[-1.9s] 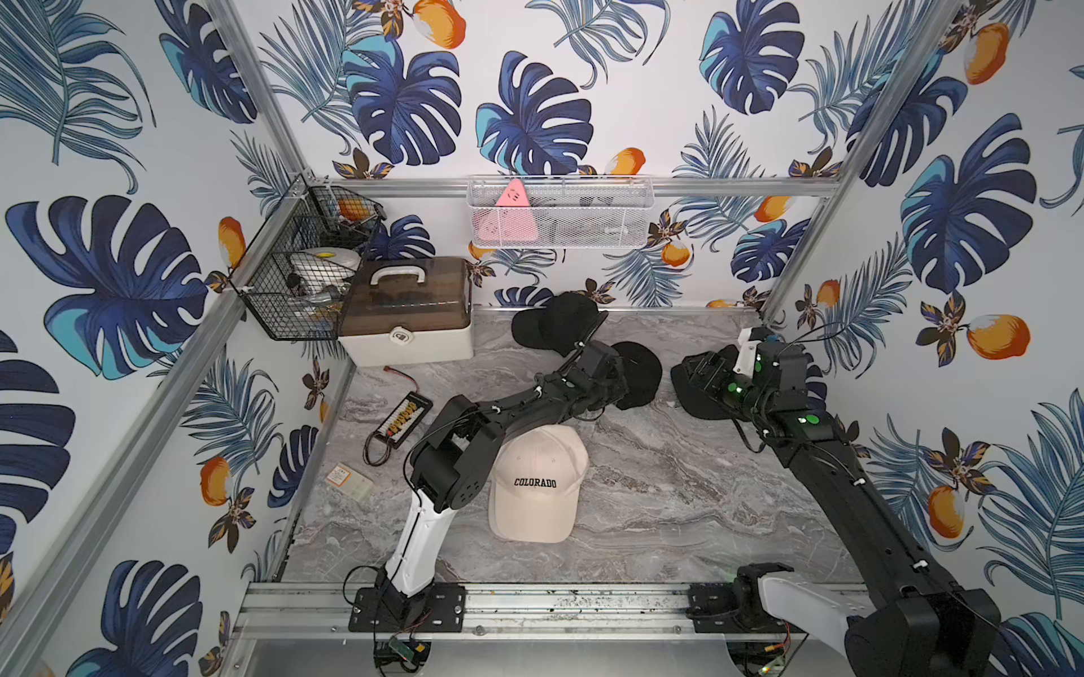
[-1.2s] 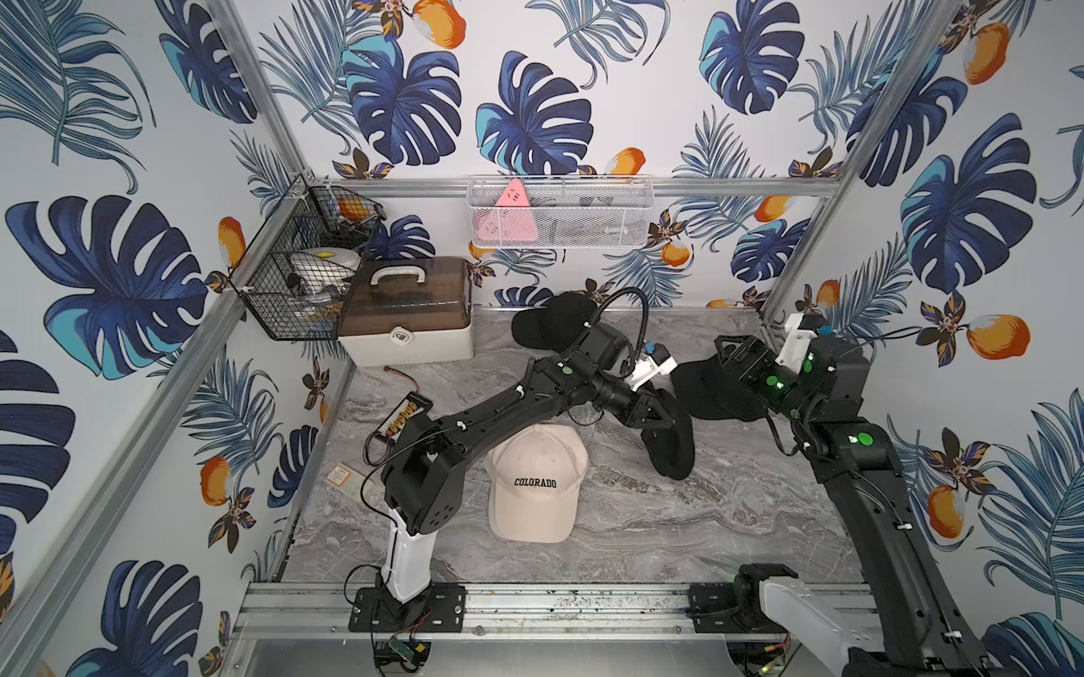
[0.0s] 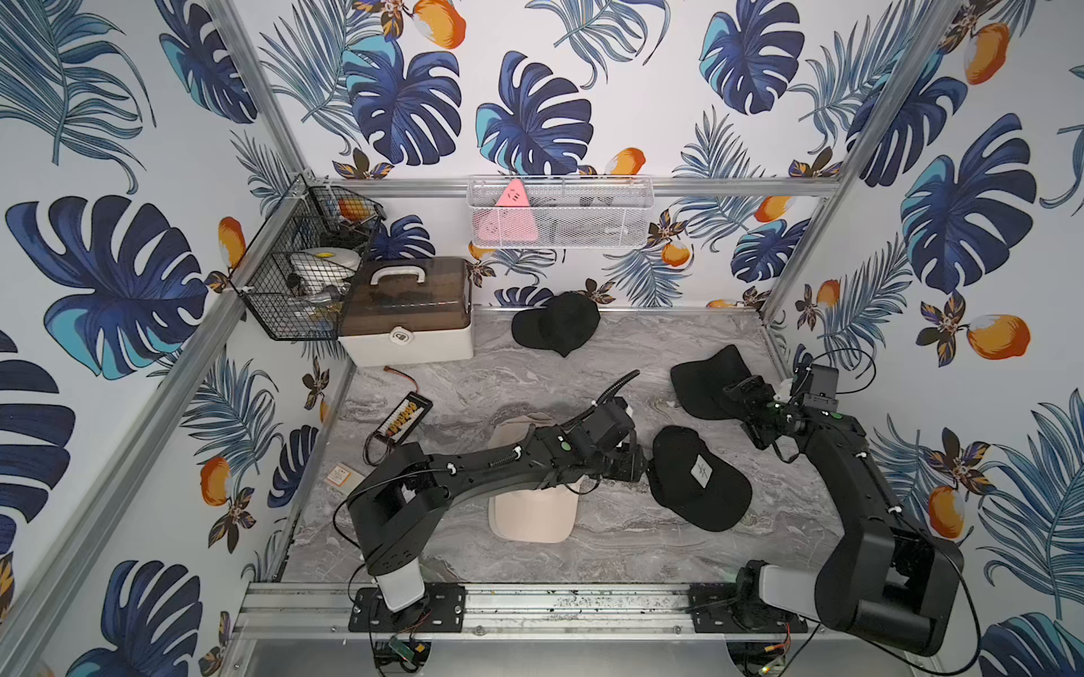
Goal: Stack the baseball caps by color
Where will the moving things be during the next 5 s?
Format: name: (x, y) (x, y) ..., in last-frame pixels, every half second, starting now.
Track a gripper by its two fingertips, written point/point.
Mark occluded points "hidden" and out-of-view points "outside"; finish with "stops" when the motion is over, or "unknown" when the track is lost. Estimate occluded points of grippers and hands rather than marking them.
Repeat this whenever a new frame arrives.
black cap with white patch: (696, 477) (700, 477) (702, 476) (687, 473) (666, 466) (656, 463) (652, 459) (640, 464) stops
robot's left gripper: (624, 462)/(647, 465) (655, 489)/(678, 485) (685, 479)/(686, 479) (660, 456)/(662, 457) (639, 446)/(645, 452) (626, 428)/(648, 446) (620, 426)/(644, 442) (611, 433)/(632, 447) (606, 437)/(628, 449) (599, 402)/(636, 422) (558, 379)/(599, 404)
robot's right gripper: (725, 389)/(741, 423) (722, 397)/(736, 431) (721, 406)/(736, 440) (712, 435)/(729, 467) (699, 463)/(711, 487) (681, 464)/(695, 489) (688, 422)/(706, 449) (658, 435)/(675, 457) (657, 423)/(678, 446) (687, 380)/(711, 405) (724, 329)/(749, 356)

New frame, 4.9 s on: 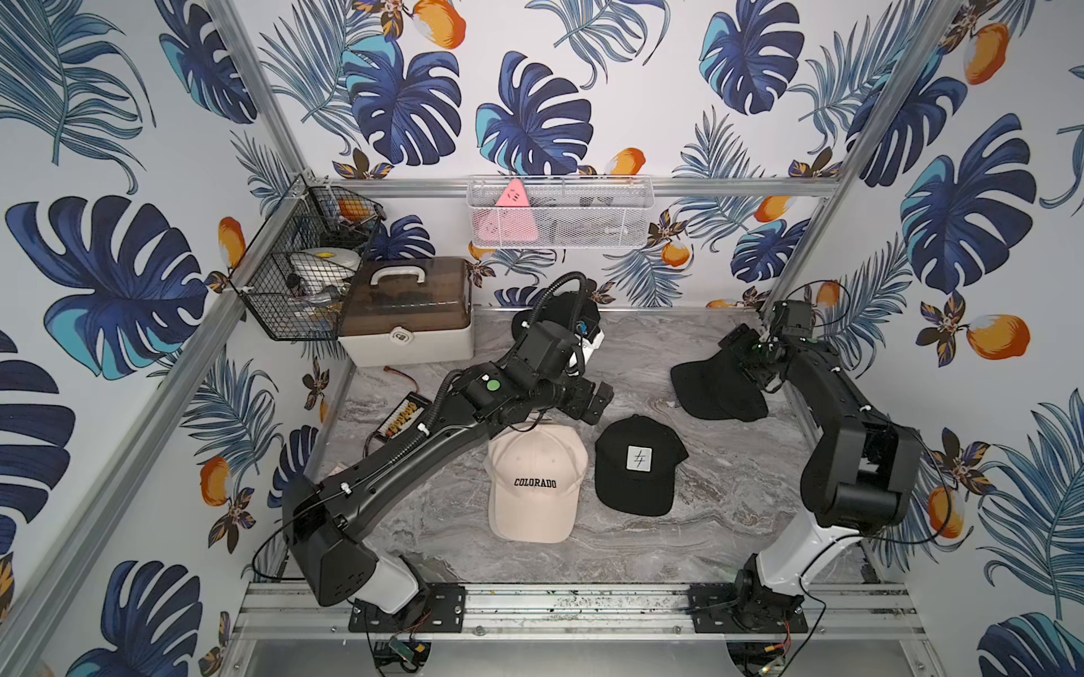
plain black cap: (718, 386) (718, 386) (700, 377) (646, 370) (593, 391) (591, 398) (588, 396) (588, 395) (592, 384) (598, 370) (621, 390)
robot's left gripper: (570, 372)/(612, 396) (555, 386)/(593, 408) (553, 390)/(589, 409) (550, 389)/(586, 408) (536, 380)/(575, 398) (523, 381)/(561, 378) (534, 376)/(561, 357) (541, 379)/(562, 359) (554, 366)/(554, 365) (559, 340)/(560, 338) (584, 356)/(585, 354)
robot's right gripper: (720, 342)/(744, 370) (717, 341)/(744, 361) (714, 347)/(715, 348) (622, 340)/(623, 339) (564, 379)/(569, 373) (591, 346)/(615, 342) (623, 342)/(642, 362) (603, 356)/(621, 375) (608, 364)/(610, 365) (616, 336)/(617, 337) (648, 350)/(650, 351)

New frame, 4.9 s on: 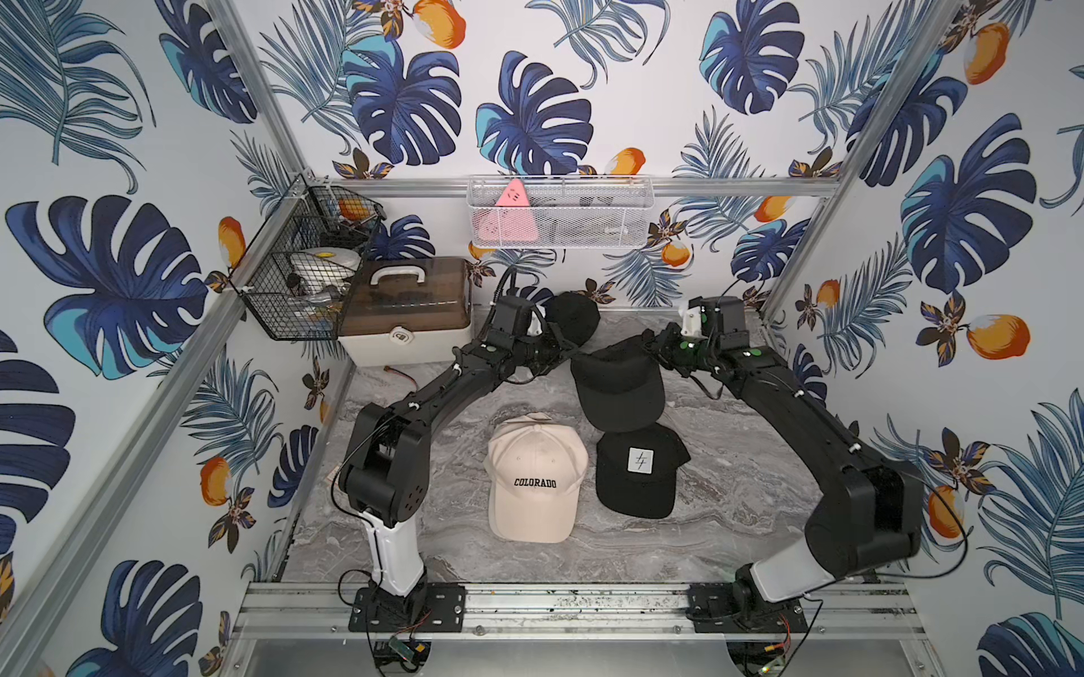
plain black cap: (618, 383) (639, 441) (642, 469) (640, 468) (637, 467) (637, 472) (638, 477) stops
robot's left gripper: (577, 349)/(578, 348) (612, 411)/(614, 410) (612, 424)/(614, 424) (616, 405)/(618, 405) (613, 407)/(614, 406) (605, 420)/(608, 419) (587, 391)/(618, 392) (596, 432)/(624, 438) (593, 434)/(623, 439) (580, 384)/(617, 398) (555, 384)/(591, 415)
robot's right gripper: (641, 344)/(642, 346) (680, 410)/(682, 412) (676, 438)/(677, 439) (678, 418)/(679, 419) (672, 423)/(673, 425) (663, 428)/(675, 441) (669, 410)/(698, 434) (652, 440)/(680, 464) (653, 437)/(681, 460) (667, 394)/(695, 416) (610, 340)/(635, 356)

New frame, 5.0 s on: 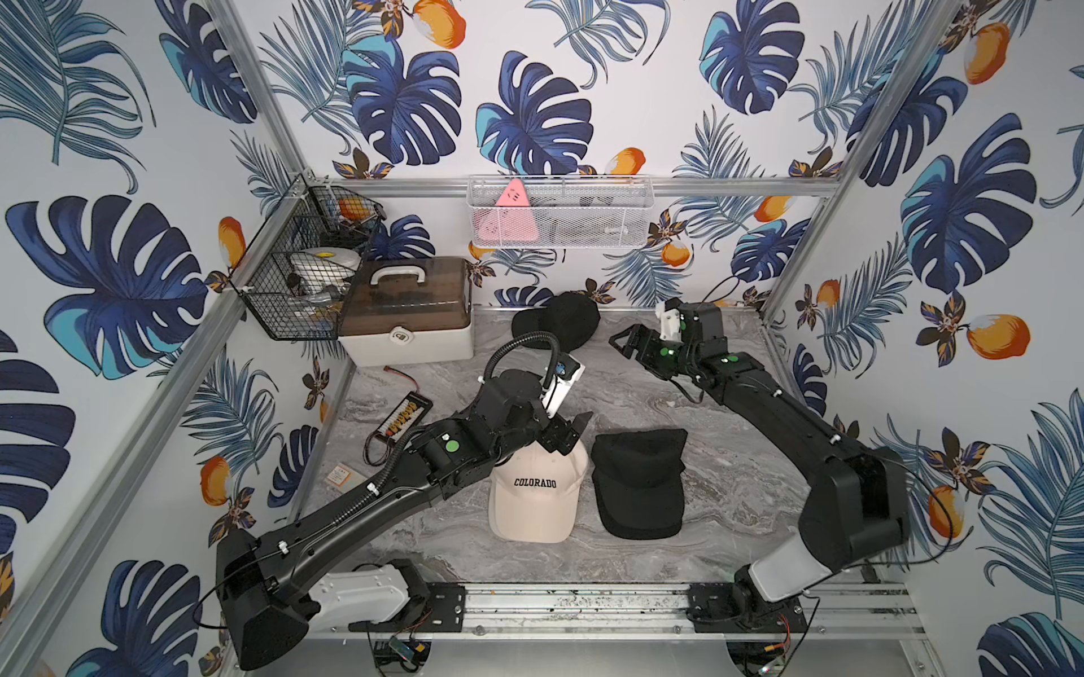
plain black cap: (557, 323) (557, 323) (557, 323) (557, 323) (566, 327) (611, 348) (618, 350) (572, 346) (587, 361) stops
robot's left gripper: (555, 384)/(591, 415) (575, 399)/(602, 445) (581, 396)/(602, 441) (573, 382)/(595, 419) (566, 377)/(591, 410) (557, 376)/(586, 408) (558, 377)/(587, 405) (518, 364)/(556, 386) (522, 364)/(560, 384) (546, 356)/(581, 359) (575, 328)/(605, 330)
robot's right gripper: (610, 340)/(635, 356) (581, 309)/(604, 323) (571, 316)/(591, 331) (565, 321)/(569, 326) (577, 322)/(578, 323) (626, 321)/(627, 321) (618, 332)/(618, 332) (568, 323)/(569, 323) (616, 354)/(627, 357) (637, 352)/(657, 360) (630, 355)/(648, 367)

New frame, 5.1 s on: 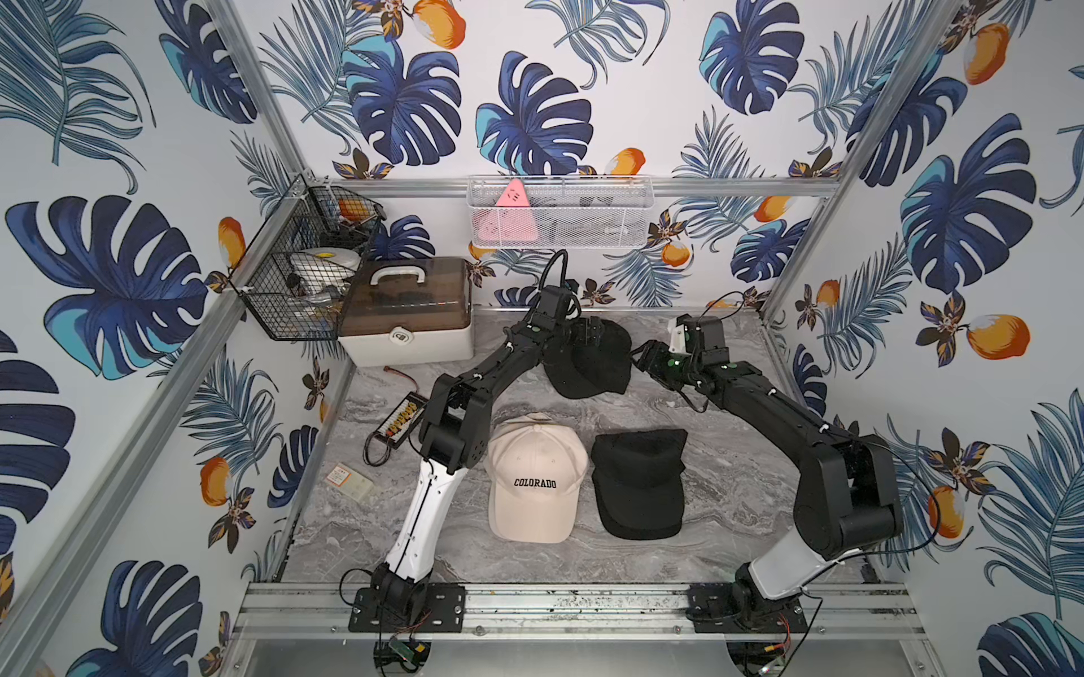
plain black cap: (589, 361) (594, 357) (596, 341) (601, 347) (611, 356) (634, 418) (659, 434) (654, 433) stops
robot's left gripper: (575, 327)/(604, 328) (595, 334)/(597, 334) (591, 315)/(593, 314) (589, 321)/(592, 320) (602, 325)/(604, 324) (611, 418)/(614, 418) (631, 475)/(639, 476) (632, 414)/(651, 418) (647, 381)/(664, 389) stops
robot's right gripper: (629, 355)/(647, 368) (624, 360)/(642, 373) (621, 358)/(638, 372) (621, 357)/(624, 363) (639, 349)/(640, 350) (655, 424)/(656, 424) (685, 435)/(689, 437) stops

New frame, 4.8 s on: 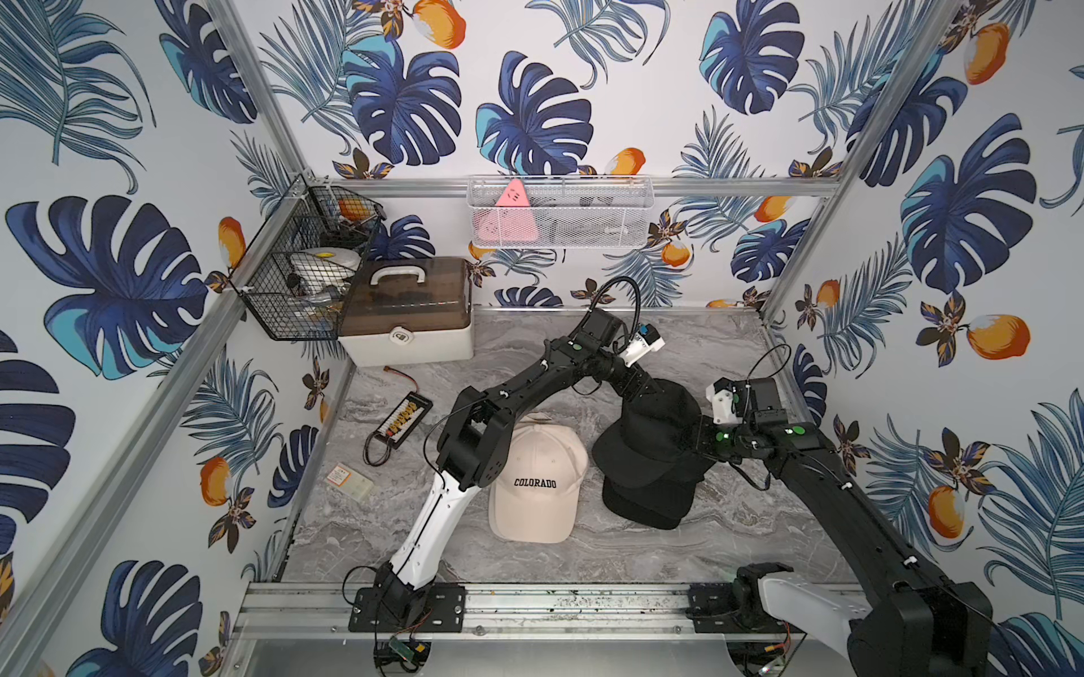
plain black cap: (650, 435) (643, 413) (632, 424) (635, 455) (635, 446) (638, 442) (655, 453) (660, 464) (659, 467) stops
robot's left gripper: (647, 378)/(661, 393) (655, 376)/(656, 377) (642, 379)/(644, 379) (641, 404)/(643, 403) (640, 397)/(642, 397) (638, 398)/(640, 398) (659, 414)/(661, 414) (667, 425)/(669, 425) (648, 426)/(666, 427) (640, 417)/(673, 429) (633, 421)/(665, 431)
robot's right gripper: (680, 438)/(689, 441) (682, 436)/(691, 440) (686, 414)/(695, 419) (693, 417)/(706, 425) (674, 418)/(694, 435) (676, 424)/(677, 425) (698, 426)/(699, 427) (708, 445)/(709, 446) (703, 437)/(726, 455) (700, 444)/(736, 473) (685, 441)/(713, 465)

